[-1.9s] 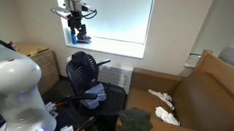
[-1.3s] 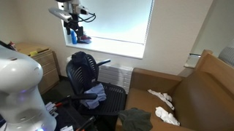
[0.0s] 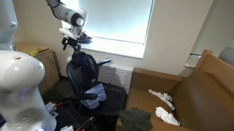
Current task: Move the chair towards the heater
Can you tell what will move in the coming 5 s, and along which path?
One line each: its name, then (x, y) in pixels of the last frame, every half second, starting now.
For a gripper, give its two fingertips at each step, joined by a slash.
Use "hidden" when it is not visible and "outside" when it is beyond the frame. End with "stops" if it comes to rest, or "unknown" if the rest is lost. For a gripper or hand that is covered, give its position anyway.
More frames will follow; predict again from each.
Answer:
black office chair: (94, 88) (94, 88) (94, 88) (94, 88) (94, 88) (94, 88) (94, 88) (94, 88) (94, 88) (95, 88) (98, 88)
dark navy garment: (85, 69) (85, 69) (85, 69) (85, 69) (85, 69) (85, 69) (85, 69) (85, 69) (85, 69) (87, 69) (92, 67)
gripper: (74, 55)/(65, 50) (71, 56)/(61, 52) (69, 56)/(58, 53) (73, 61)/(63, 59) (78, 62)/(68, 61) (78, 64)/(68, 63) (78, 67)/(69, 66) (77, 67)/(67, 66) (75, 68)/(69, 68) (74, 67)/(70, 67) (80, 62)/(77, 62)

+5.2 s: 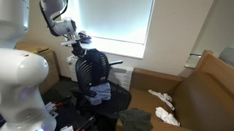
dark navy garment: (95, 67) (100, 66) (102, 66) (101, 66) (98, 67) (98, 67) (97, 67) (97, 66) (104, 66) (108, 66) (107, 65)
gripper: (83, 60)/(81, 60) (86, 57)/(85, 57) (88, 56)/(86, 56) (87, 56)/(86, 56) (84, 59)/(80, 58) (81, 61)/(75, 59) (75, 63)/(71, 62) (76, 64)/(74, 64) (84, 59)/(83, 60) (89, 57)/(88, 57) (88, 56)/(87, 56)

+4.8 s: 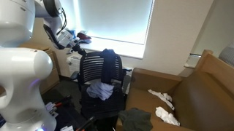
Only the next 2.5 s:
gripper: (88, 57)/(87, 57) (87, 55)/(86, 55) (86, 54)/(85, 54) (87, 53)/(87, 53) (85, 48)/(83, 50) (75, 33)/(72, 34)

